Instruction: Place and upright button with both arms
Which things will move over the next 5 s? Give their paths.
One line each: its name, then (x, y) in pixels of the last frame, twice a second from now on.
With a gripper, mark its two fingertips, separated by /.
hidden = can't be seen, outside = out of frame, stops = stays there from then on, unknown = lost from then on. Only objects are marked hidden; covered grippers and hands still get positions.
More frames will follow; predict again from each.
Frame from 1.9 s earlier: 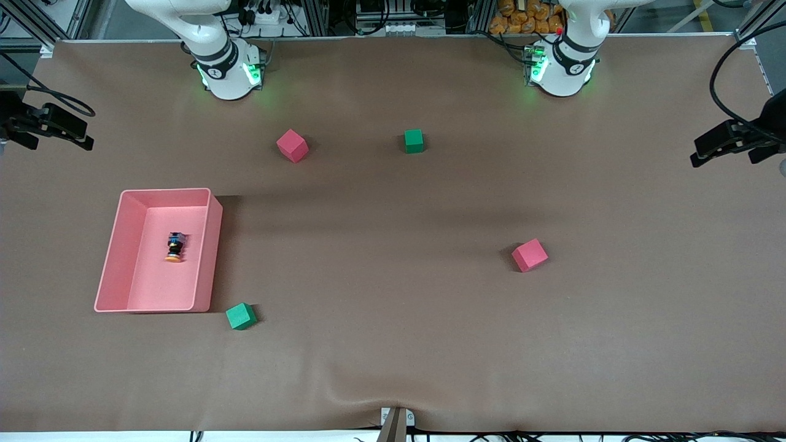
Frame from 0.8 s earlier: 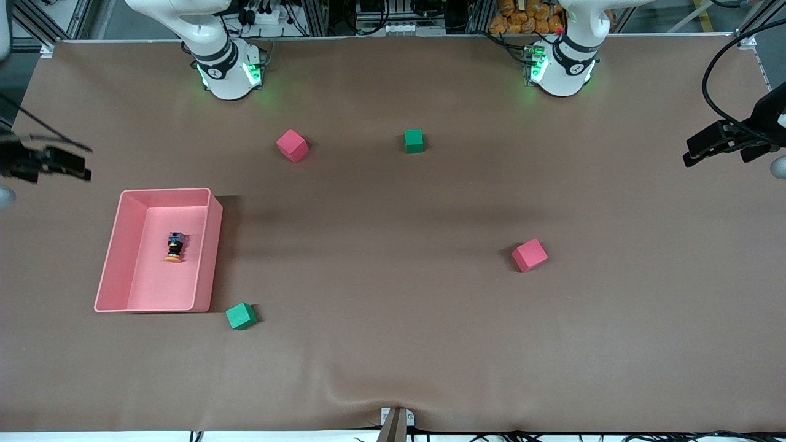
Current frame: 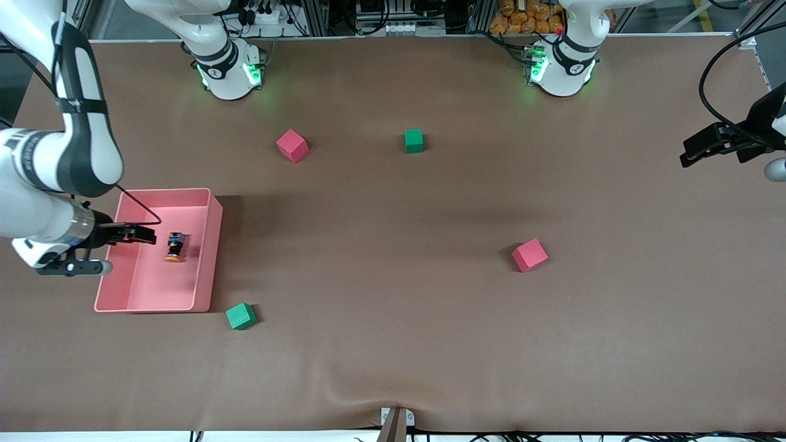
black push button with orange cap: (174, 247) (174, 247) (174, 247) (173, 247) (171, 247) (159, 248) (195, 244) (292, 235) (389, 226) (409, 226) (411, 227)
robot's left gripper: (685, 163)/(737, 158) (683, 164)/(735, 159) (681, 164)/(733, 159) (680, 165)/(732, 159) (679, 165)/(731, 160) (679, 165)/(730, 160) (676, 167)/(727, 162) (668, 170)/(718, 165) (651, 173)/(700, 170) (630, 176)/(677, 176) (620, 179)/(668, 180)
robot's right gripper: (116, 241)/(152, 240) (142, 243)/(175, 240) (153, 244)/(183, 243) (160, 246)/(188, 244) (170, 248)/(181, 247) (161, 247)/(171, 246) (157, 250)/(169, 250) (293, 249)/(305, 248) (387, 237)/(399, 235) (402, 230)/(413, 228) (404, 231)/(425, 227)

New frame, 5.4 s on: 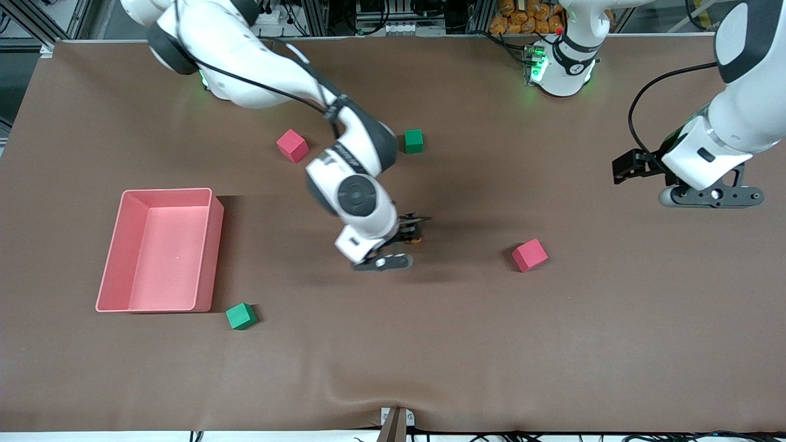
black push button with orange cap: (413, 228) (413, 228) (413, 228) (413, 228) hidden hidden hidden hidden (413, 235) (397, 237) (377, 239)
robot's left gripper: (617, 181)/(664, 182) (546, 196)/(590, 199) (459, 225)/(497, 224) (418, 235)/(452, 232) (398, 230)/(430, 226) (394, 222)/(422, 220) (401, 219)/(416, 218) (403, 218)/(413, 215) (400, 226)/(411, 222) (375, 234)/(386, 231) (368, 245)/(380, 243)
robot's right gripper: (373, 243)/(408, 240) (240, 252)/(281, 261) (89, 206)/(139, 220) (7, 165)/(57, 176) (27, 149)/(74, 159) (15, 153)/(67, 158) stops

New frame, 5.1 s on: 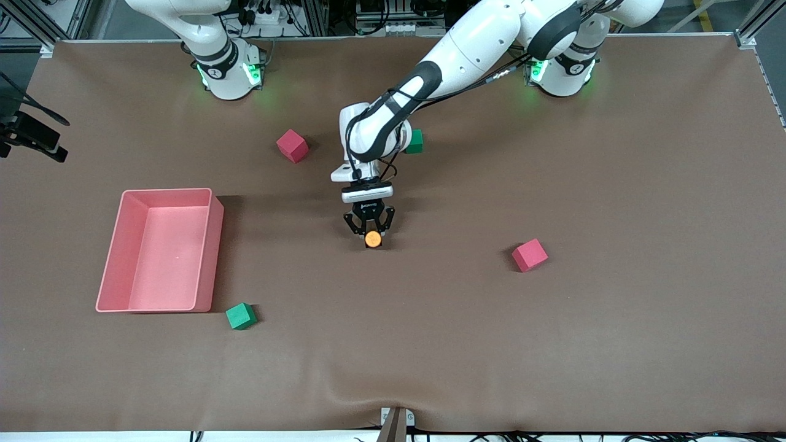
robot's left gripper: (368, 247)/(379, 245) (374, 253)/(386, 252) (371, 253)/(394, 251) (352, 228)/(382, 220) (364, 180)/(401, 163) (516, 218)/(562, 199) (643, 223)/(692, 211) (676, 201)/(724, 193) (658, 184)/(708, 178) (651, 180)/(701, 175) (656, 175)/(707, 170)

